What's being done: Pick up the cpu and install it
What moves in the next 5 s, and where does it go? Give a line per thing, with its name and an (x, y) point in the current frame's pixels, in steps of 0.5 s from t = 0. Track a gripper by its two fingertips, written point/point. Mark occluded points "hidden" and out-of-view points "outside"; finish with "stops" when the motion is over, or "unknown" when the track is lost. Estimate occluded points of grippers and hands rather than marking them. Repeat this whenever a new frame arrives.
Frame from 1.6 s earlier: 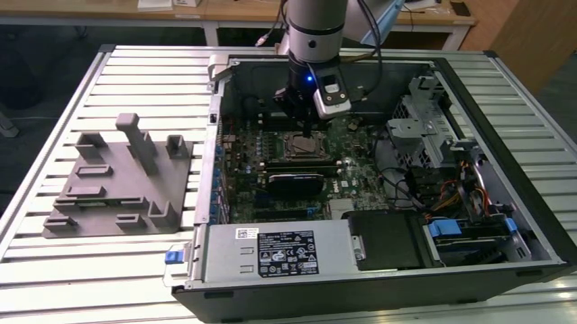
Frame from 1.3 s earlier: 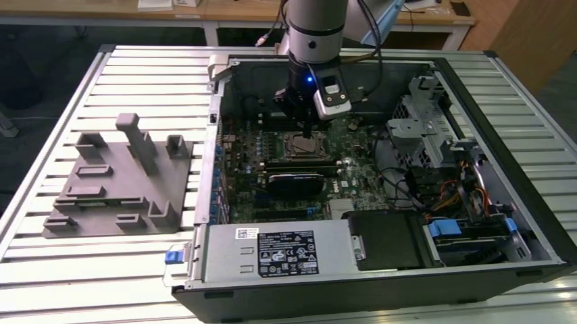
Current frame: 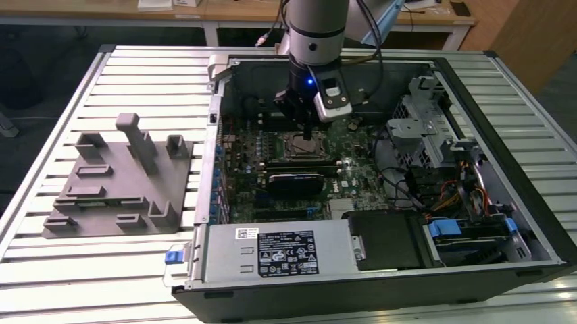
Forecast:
gripper: (308, 142)/(308, 142) (308, 142)/(308, 142) (308, 143)/(308, 143) (309, 143)/(308, 143) (309, 144)/(308, 144) (309, 145)/(309, 145) (309, 147)/(309, 147) (309, 148)/(309, 148) (310, 150)/(309, 150) stops

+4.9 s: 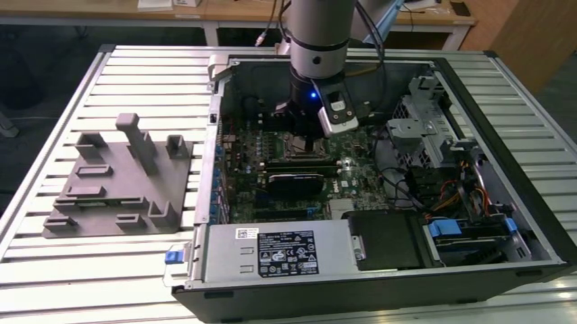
gripper: (310, 153)/(310, 153) (307, 154)/(307, 154) (303, 156)/(303, 156) (302, 156)/(302, 156) (302, 157)/(302, 157) (301, 157)/(301, 157) (300, 158)/(300, 158) (299, 160)/(299, 160) (298, 161)/(298, 161) stops

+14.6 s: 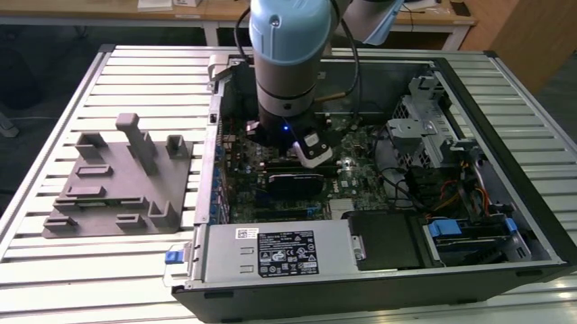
gripper: (284, 156)/(284, 156) (284, 154)/(284, 154) (284, 154)/(284, 154) (284, 154)/(284, 154) (285, 154)/(285, 154) (286, 154)/(286, 154) (287, 153)/(287, 153) (289, 152)/(288, 152) (290, 150)/(290, 150) (292, 148)/(292, 148) (296, 148)/(295, 148)

